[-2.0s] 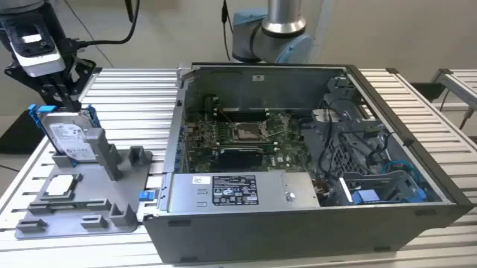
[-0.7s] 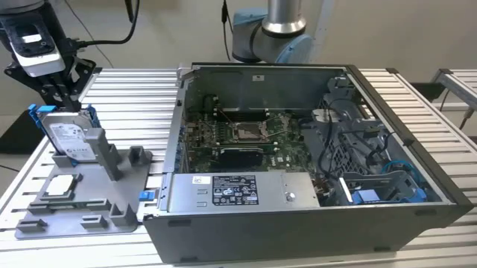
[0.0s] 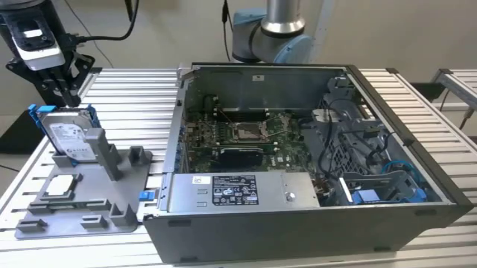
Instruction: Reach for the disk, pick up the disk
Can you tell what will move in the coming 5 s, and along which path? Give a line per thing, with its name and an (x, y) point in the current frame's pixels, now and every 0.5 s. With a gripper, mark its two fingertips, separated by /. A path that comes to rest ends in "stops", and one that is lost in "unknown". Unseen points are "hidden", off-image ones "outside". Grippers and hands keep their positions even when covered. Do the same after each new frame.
gripper: (76, 104)/(76, 104) (68, 103)/(68, 103) (60, 103)/(60, 103) (51, 102)/(51, 102) (45, 102)/(45, 102) (44, 102)/(44, 102) stops

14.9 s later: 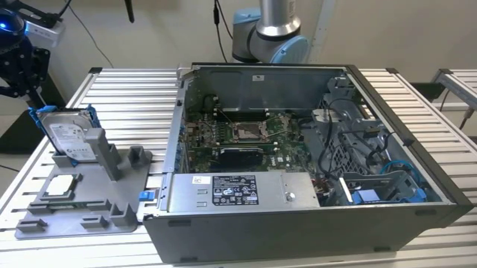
gripper: (38, 107)/(38, 107) (38, 107)/(38, 107) (38, 107)/(38, 107) (38, 107)/(38, 107) (40, 108)/(40, 108) (41, 107)/(41, 107) (43, 105)/(43, 105) (43, 104)/(43, 104) (50, 92)/(30, 111) (54, 86)/(24, 114) (54, 86)/(24, 113)

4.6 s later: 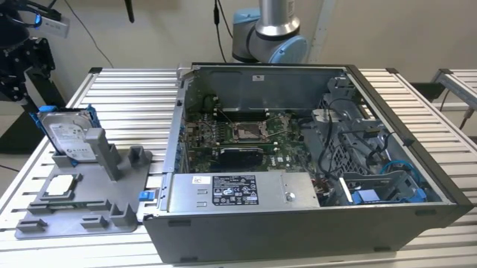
gripper: (54, 86)/(24, 114) (54, 86)/(24, 113) (54, 86)/(24, 113) (55, 86)/(26, 114) (58, 89)/(29, 116) (60, 92)/(32, 120) (61, 95)/(34, 122) (62, 97)/(35, 125) (63, 100)/(37, 128) (65, 104)/(40, 132) (66, 108)/(42, 136)

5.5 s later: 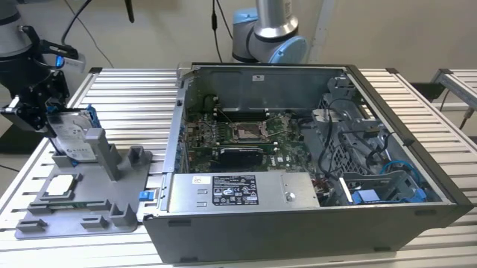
gripper: (68, 112)/(45, 140) (69, 113)/(47, 142) (70, 114)/(48, 143) (70, 115)/(48, 143) (62, 133)/(62, 133) stops

